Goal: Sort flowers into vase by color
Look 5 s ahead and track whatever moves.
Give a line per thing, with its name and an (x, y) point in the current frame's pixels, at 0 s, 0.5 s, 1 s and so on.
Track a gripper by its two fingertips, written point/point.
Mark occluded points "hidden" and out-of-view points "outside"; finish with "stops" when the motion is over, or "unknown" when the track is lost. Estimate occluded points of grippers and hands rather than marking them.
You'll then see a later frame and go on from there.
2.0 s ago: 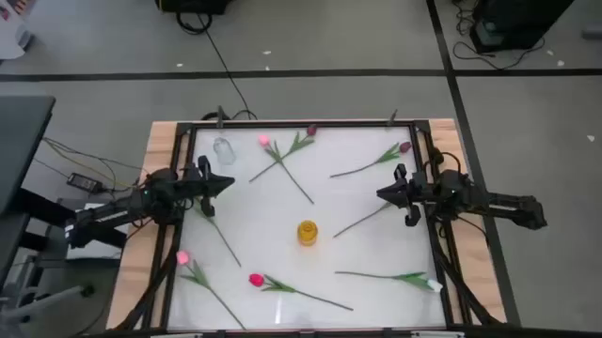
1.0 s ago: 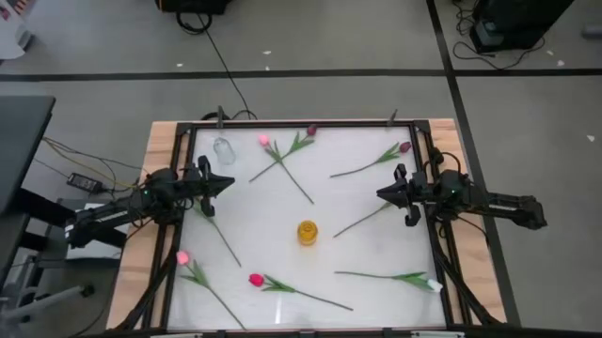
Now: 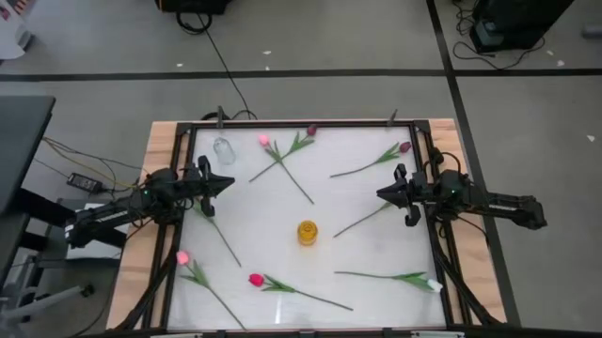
white tulip: (378, 208) (378, 208) (378, 208) (378, 208) (378, 208) (378, 208) (378, 208) (378, 208) (378, 209) (370, 203) (335, 171)
robot's left gripper: (235, 181)/(235, 182) (235, 180)/(235, 180) (229, 165)/(229, 165) (228, 162)/(228, 162) (232, 153)/(232, 153) (241, 152)/(242, 153) (245, 161)/(248, 165) (253, 164)/(256, 169) (253, 163)/(256, 168) (254, 161)/(257, 165) (258, 153)/(261, 157)
robot's right gripper: (377, 194)/(376, 191) (377, 194)/(376, 191) (390, 161)/(389, 159) (387, 149)/(387, 150) (368, 136)/(368, 136) (343, 143)/(345, 144) (372, 192)/(383, 198) (381, 201)/(392, 209) (383, 203)/(390, 208) (375, 190)/(376, 191) (329, 160)/(330, 160)

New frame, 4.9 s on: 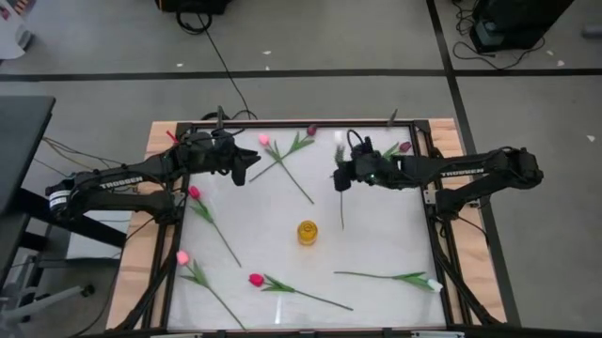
white tulip: (340, 174) (319, 161) (318, 175) (313, 183) (309, 192) (304, 200) (309, 200) stops
robot's left gripper: (258, 153)/(261, 158) (261, 159)/(263, 164) (263, 161)/(265, 166) (263, 161)/(265, 165) (263, 161)/(265, 165) (264, 161)/(266, 166) (264, 168)/(265, 173) (258, 177)/(260, 182) (245, 185)/(247, 188) (227, 194)/(230, 196) (234, 194)/(237, 196)
robot's right gripper: (337, 163)/(337, 163) (315, 159)/(315, 159) (315, 173)/(315, 172) (314, 184)/(314, 183) (304, 199)/(304, 198) (299, 201)/(300, 198) (301, 203)/(304, 193) (311, 197)/(315, 191) (325, 178)/(331, 176) (346, 173)/(348, 173) (364, 208)/(373, 207)

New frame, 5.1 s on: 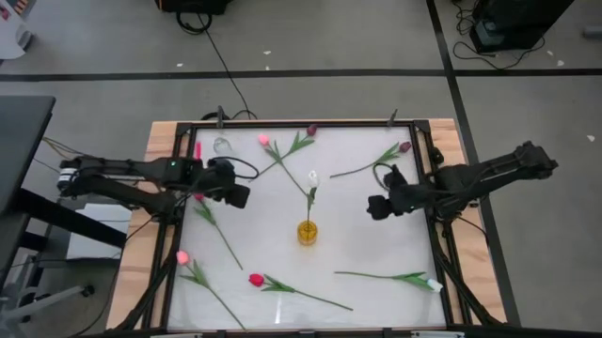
bluish white tulip: (397, 279) (397, 279) (397, 279) (399, 272) (399, 269) (399, 267) (385, 271) (366, 289) (359, 291) (340, 276) (332, 269)
robot's left gripper: (239, 194)/(242, 196) (248, 197)/(251, 199) (246, 194)/(248, 198) (244, 196)/(246, 200) (244, 196)/(247, 199) (244, 196)/(247, 199) (245, 196)/(247, 199) (252, 199)/(252, 201) (283, 207)/(280, 217) (309, 235)/(304, 247) (312, 238)/(310, 244)
robot's right gripper: (368, 212)/(377, 210) (378, 269)/(388, 268) (387, 289)/(400, 289) (403, 287)/(410, 277) (401, 282)/(406, 272) (400, 270)/(403, 261) (391, 281)/(392, 280) (357, 287)/(357, 287) (349, 297)/(349, 298) (319, 261)/(319, 262) (319, 260)/(319, 261)

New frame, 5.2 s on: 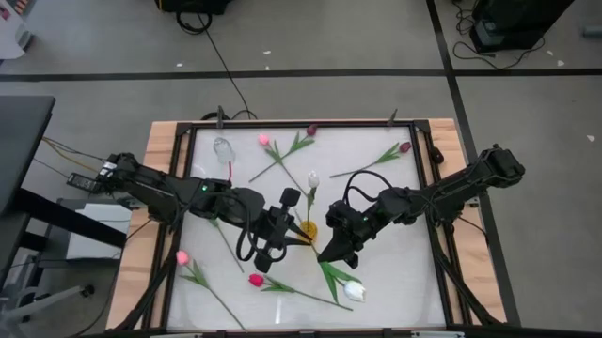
bluish white tulip: (332, 269) (333, 265) (330, 267) (324, 246) (327, 204) (342, 192) (339, 191) (337, 190) (336, 189) (332, 188) (324, 190)
robot's left gripper: (311, 240)/(310, 243) (313, 237)/(309, 247) (310, 240)/(310, 241) (299, 242)/(299, 243) (310, 211)/(310, 211) (324, 203)/(324, 203) (321, 208)/(321, 208) (318, 211)/(318, 211) (306, 207)/(306, 211) (268, 179)/(273, 195) (231, 158)/(237, 172)
robot's right gripper: (319, 259)/(319, 260) (320, 258)/(320, 259) (317, 255)/(316, 257) (352, 230)/(333, 228) (330, 209)/(321, 190) (328, 210)/(320, 195) (319, 205)/(317, 199) (326, 210)/(319, 196) (317, 199)/(317, 198) (317, 203)/(317, 202) (312, 191)/(312, 190)

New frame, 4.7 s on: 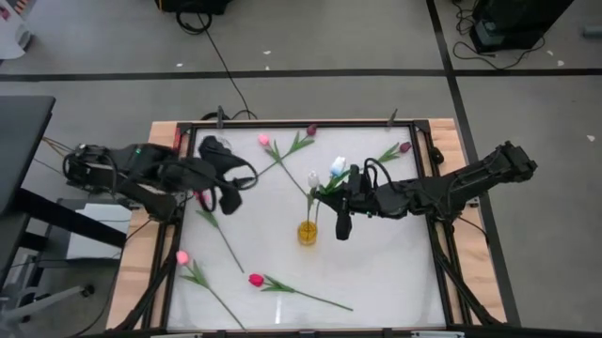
bluish white tulip: (328, 188) (319, 191) (314, 203) (315, 217) (318, 216) (326, 209) stops
robot's left gripper: (246, 164)/(252, 179) (224, 157)/(230, 171) (220, 156)/(227, 170) (210, 158)/(219, 169) (217, 171)/(226, 183) (221, 176)/(231, 187) (222, 175)/(232, 186) (237, 165)/(246, 177) (253, 177)/(263, 188) (262, 171)/(267, 180) (259, 143)/(262, 153)
robot's right gripper: (314, 195)/(314, 194) (311, 190)/(311, 189) (298, 214)/(298, 212) (304, 236)/(304, 227) (313, 224)/(315, 216) (326, 229)/(327, 224) (343, 220)/(343, 217) (359, 164)/(365, 162) (367, 165)/(376, 166) (370, 173)/(379, 175) (369, 163)/(377, 167)

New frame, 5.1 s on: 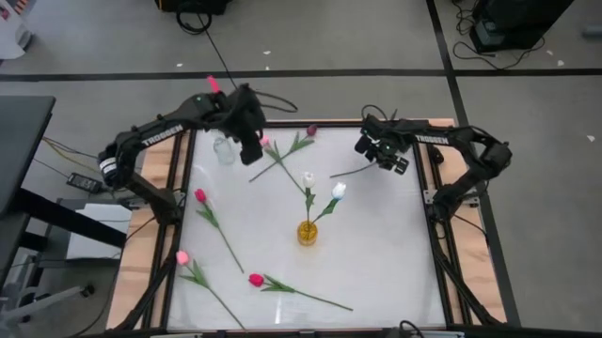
dark purple tulip: (377, 161) (375, 161) (365, 143) (360, 124) (354, 152) (330, 181) (310, 198) (315, 211) (316, 215) (320, 215) (323, 215)
robot's left gripper: (258, 139)/(261, 148) (261, 129)/(264, 138) (262, 129)/(266, 137) (269, 148)/(273, 156) (271, 170)/(276, 178) (263, 177)/(268, 186) (261, 181)/(266, 190) (260, 181)/(266, 190) (260, 181)/(266, 189) (261, 191)/(266, 201) (260, 208)/(263, 220)
robot's right gripper: (370, 162)/(378, 167) (375, 164)/(378, 165) (360, 144)/(361, 144) (355, 120)/(355, 120) (359, 153)/(359, 152) (309, 198)/(309, 198) (300, 203)/(300, 203) (307, 212)/(309, 202) (324, 212)/(324, 197) (333, 198)/(335, 185) (349, 250)/(352, 239)

